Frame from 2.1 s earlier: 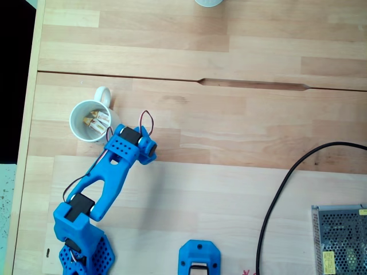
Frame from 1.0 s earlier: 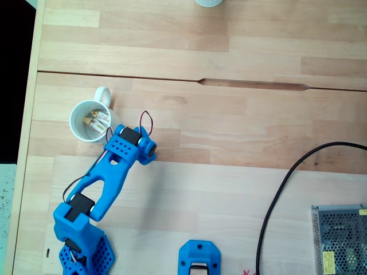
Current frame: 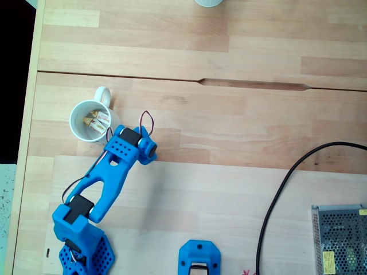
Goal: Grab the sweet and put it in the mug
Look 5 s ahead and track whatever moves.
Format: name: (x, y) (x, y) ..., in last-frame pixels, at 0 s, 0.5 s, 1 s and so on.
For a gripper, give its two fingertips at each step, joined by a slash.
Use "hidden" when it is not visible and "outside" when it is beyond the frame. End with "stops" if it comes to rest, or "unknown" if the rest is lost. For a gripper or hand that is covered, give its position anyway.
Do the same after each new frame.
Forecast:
white and gold wrapped sweet: hidden (147, 140) (147, 134) (145, 133) (136, 134) (124, 133) (112, 130) (103, 128) (96, 127) (92, 131) (94, 132)
gripper: (150, 152)/(148, 149) (152, 144)/(150, 141) (151, 137)/(150, 133) (151, 134)/(149, 130) (137, 135)/(135, 132) (128, 136)/(126, 132) (118, 132)/(116, 128) (108, 128)/(106, 125) (102, 130)/(100, 127) (97, 132)/(94, 129) (97, 131)/(93, 126)

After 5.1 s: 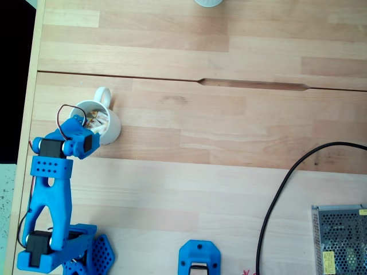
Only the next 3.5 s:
gripper: (97, 131)/(91, 123) (97, 131)/(87, 117) (110, 133)/(101, 119) (112, 136)/(106, 120) (115, 163)/(116, 146) (108, 200)/(109, 184) (111, 200)/(106, 185) (114, 191)/(107, 176)

